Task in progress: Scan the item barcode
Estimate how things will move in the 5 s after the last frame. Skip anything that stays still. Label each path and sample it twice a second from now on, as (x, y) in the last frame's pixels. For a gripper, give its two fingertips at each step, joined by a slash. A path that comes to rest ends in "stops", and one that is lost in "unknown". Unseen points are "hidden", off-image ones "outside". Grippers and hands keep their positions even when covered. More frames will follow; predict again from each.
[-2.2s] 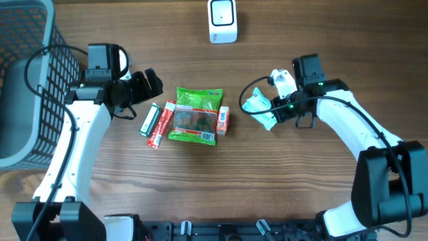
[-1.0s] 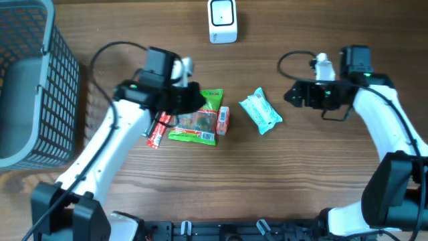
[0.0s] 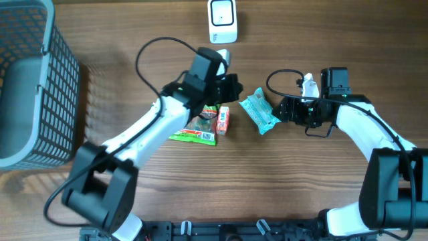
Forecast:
teal wipes packet: (261, 110) (261, 111) (262, 112) (264, 113) (266, 117) (269, 121) (269, 118) (274, 90) (278, 43) (281, 7) hidden
robot's left gripper: (242, 87)/(242, 87) (255, 100)/(255, 100) (252, 100)/(252, 100) (255, 105)/(255, 105) (258, 115)/(258, 115) (259, 115)/(259, 115) (235, 70)/(235, 70) (134, 74)/(143, 70) (115, 79)/(143, 64) stops
robot's right gripper: (273, 112)/(289, 116) (269, 121)/(283, 125) (268, 118)/(280, 123) (269, 115)/(278, 120) (270, 118)/(277, 121) (272, 123)/(274, 123) (275, 119)/(277, 119) (281, 88)/(284, 87) (283, 52)/(287, 51) outside outside

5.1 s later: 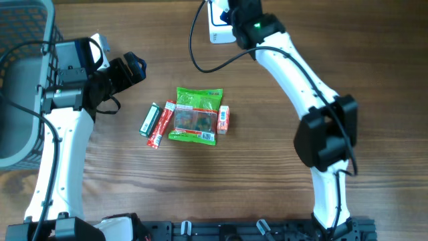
teal wipes packet: hidden (242, 1) (240, 3) (237, 9) (245, 4) (271, 37) (300, 81) (317, 107) stops
robot's right gripper: outside outside outside (232, 11)/(232, 8) outside (292, 42)/(296, 39) (325, 97)/(329, 97) (309, 108)/(328, 111) (316, 91)/(321, 92) (318, 113)/(320, 114) (310, 100)/(314, 101)

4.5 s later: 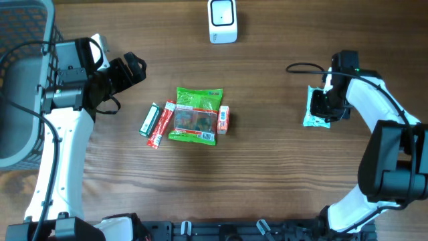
robot's right gripper: (318, 113)/(320, 114) (310, 100)/(314, 101) (296, 100)/(300, 101) (302, 104)/(306, 104) (245, 94)/(269, 90) (200, 117)/(229, 111) (211, 117)/(228, 114) (215, 118)/(226, 116) (218, 118)/(226, 116) (244, 106)/(251, 104) (261, 101)/(270, 98)

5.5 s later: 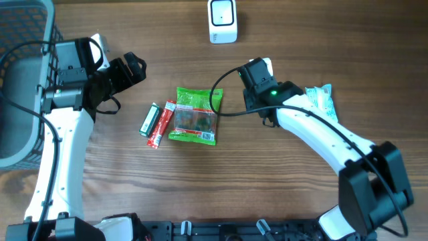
small red and white pack: hidden hidden hidden hidden hidden (251, 81) (243, 64) (227, 30) (220, 13) (224, 20) (236, 33)
robot's right gripper: (256, 95)/(267, 93) (259, 94)/(269, 93) (259, 98)/(268, 96) (260, 98)/(270, 97) (263, 91)/(264, 91) (253, 93)/(254, 93) (240, 49)/(241, 49) (222, 13)/(222, 13) (218, 10)/(219, 10) (226, 9)/(226, 10) (237, 17)/(237, 17)

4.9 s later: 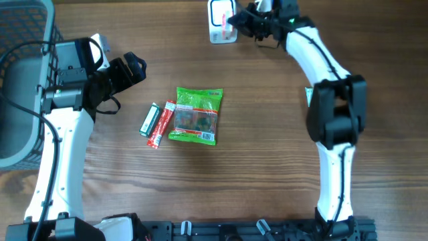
small red and white pack: (227, 25) (274, 62) (296, 116) (298, 118) (301, 119) (305, 119) (309, 120) hidden hidden hidden hidden
robot's right gripper: (231, 21)/(231, 21) (274, 61)/(275, 61) (287, 109)/(306, 107) (275, 99)/(294, 98) (273, 117)/(290, 117) (286, 116)/(305, 118) (283, 107)/(316, 111) (223, 125)/(245, 114) (195, 103)/(210, 79) (207, 107)/(216, 92) (240, 120)/(245, 115)

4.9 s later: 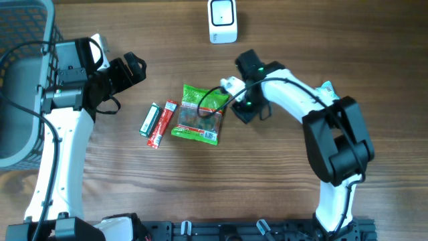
green snack bag: (200, 114) (200, 114) (200, 115) (199, 115) (201, 123) (210, 129) (214, 130) stops
robot's left gripper: (115, 79)/(143, 64) (115, 79)/(143, 64) (115, 79)/(143, 64) (115, 79)/(143, 64) (115, 79)/(143, 64) (115, 79)/(143, 64) (115, 79)/(143, 64) (115, 79)/(143, 64) (138, 90)/(151, 83) (182, 121)/(182, 121) (186, 131)/(186, 131)
robot's right gripper: (241, 118)/(241, 117) (216, 94)/(229, 80) (198, 106)/(205, 90) (200, 113)/(209, 94) (210, 133)/(221, 116) (212, 148)/(231, 134) (221, 108)/(242, 93) (216, 106)/(237, 92) (216, 106)/(238, 94) (218, 103)/(241, 93) (223, 101)/(246, 93)

